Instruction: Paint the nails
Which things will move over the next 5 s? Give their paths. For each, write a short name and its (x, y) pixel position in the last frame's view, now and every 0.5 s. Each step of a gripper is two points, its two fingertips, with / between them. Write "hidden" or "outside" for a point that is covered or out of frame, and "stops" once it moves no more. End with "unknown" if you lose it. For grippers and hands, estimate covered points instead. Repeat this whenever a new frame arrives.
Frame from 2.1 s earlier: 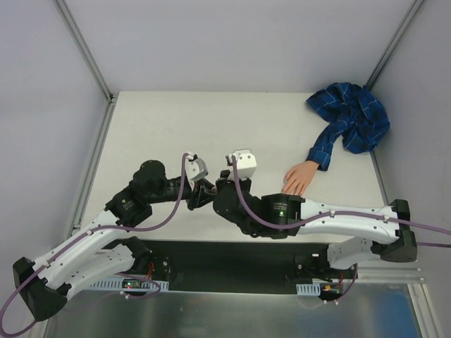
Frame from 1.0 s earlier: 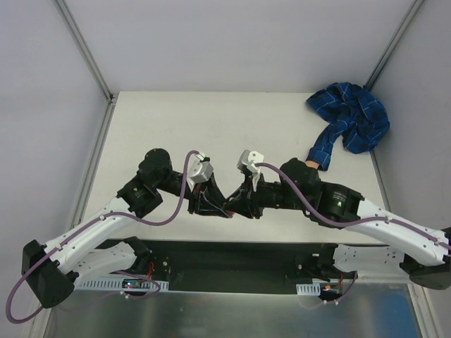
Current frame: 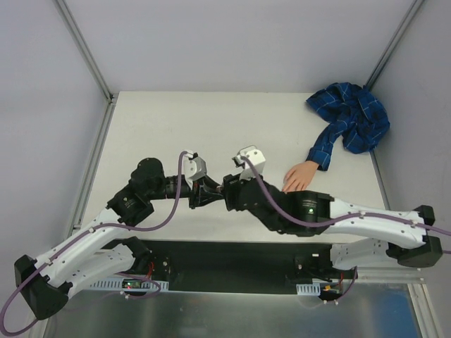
pink nail polish bottle with white cap: (221, 189) (229, 206) (226, 209) (216, 193) (222, 194) (228, 209) (224, 204) (217, 188) (222, 192) (230, 213) (230, 215)
robot's left gripper: (225, 189)/(226, 193) (232, 210)/(231, 214) (232, 213)/(230, 217) (224, 193)/(224, 197) (227, 192)/(228, 196) (231, 208)/(230, 213) (231, 208)/(230, 212) (217, 183)/(219, 186) (226, 190)/(227, 194) (233, 213)/(232, 217) (231, 208)/(230, 212)
robot's right gripper: (221, 188)/(236, 181) (227, 201)/(235, 188) (223, 206)/(224, 204) (218, 184)/(220, 183) (220, 187)/(236, 178) (225, 201)/(235, 186) (222, 202)/(222, 201) (213, 175)/(216, 174) (226, 186)/(243, 176) (224, 210)/(232, 194) (223, 202)/(223, 202)

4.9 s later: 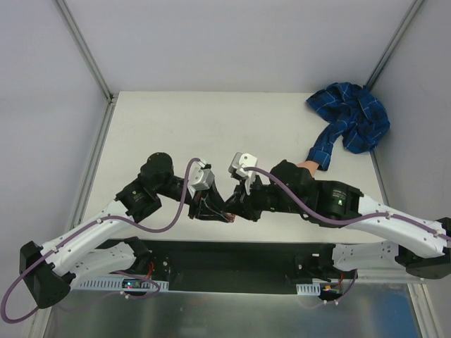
pink nail polish bottle with white cap: (230, 215) hidden (227, 200) hidden hidden hidden hidden (232, 213) hidden (230, 198) (230, 209)
robot's left gripper: (232, 213)/(231, 217) (219, 184)/(221, 188) (228, 193)/(228, 197) (231, 209)/(230, 213) (224, 188)/(225, 192) (225, 188)/(226, 192) (234, 210)/(233, 214) (234, 210)/(233, 214) (226, 190)/(227, 194) (232, 201)/(232, 205) (232, 210)/(231, 214)
robot's right gripper: (223, 207)/(224, 205) (217, 178)/(219, 177) (226, 186)/(237, 178) (222, 204)/(224, 201) (218, 182)/(221, 181) (223, 186)/(238, 179) (222, 212)/(232, 196) (228, 203)/(229, 202) (224, 183)/(227, 183) (227, 198)/(242, 184) (225, 202)/(226, 199)

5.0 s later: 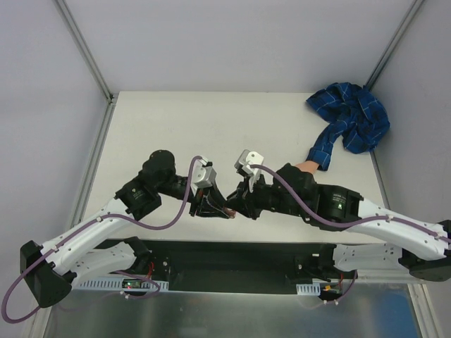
pink nail polish bottle with white cap: (230, 211) hidden (226, 189) (228, 204) (228, 204) (218, 189) (223, 193) (229, 207) (226, 199) hidden hidden
robot's left gripper: (232, 210)/(231, 214) (223, 184)/(224, 188) (225, 186)/(226, 190) (231, 206)/(231, 210) (229, 199)/(229, 203) (217, 179)/(218, 183) (227, 192)/(228, 196) (232, 208)/(232, 212) (226, 191)/(226, 195) (222, 183)/(223, 187) (231, 196)/(231, 200)
robot's right gripper: (225, 201)/(226, 199) (223, 176)/(224, 176) (229, 181)/(247, 174) (228, 202)/(237, 190) (225, 196)/(227, 193) (216, 171)/(219, 170) (228, 186)/(248, 172) (222, 208)/(228, 195) (220, 185)/(222, 184) (217, 176)/(227, 173) (220, 192)/(232, 181)

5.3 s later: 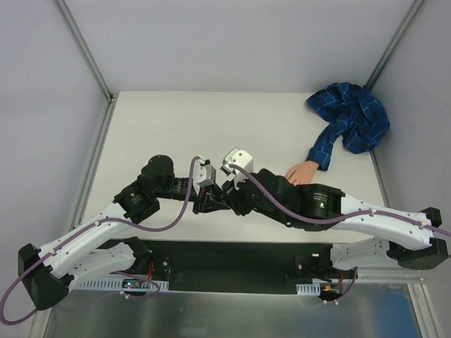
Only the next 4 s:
pink nail polish bottle with white cap: hidden (230, 202) hidden hidden hidden hidden hidden (229, 156) (229, 156)
robot's left gripper: (232, 200)/(232, 204) (231, 200)/(231, 204) (206, 162)/(220, 184) (183, 150)/(206, 166) (184, 151)/(207, 165) (182, 150)/(206, 163) (181, 150)/(205, 163) (168, 145)/(193, 155) (172, 145)/(196, 155)
robot's right gripper: (222, 195)/(228, 189) (225, 194)/(226, 193) (242, 167)/(244, 166) (234, 147)/(235, 147) (234, 147)/(235, 147) (230, 149)/(232, 149) (224, 151)/(233, 150) (225, 150)/(242, 147) (259, 169)/(282, 168)

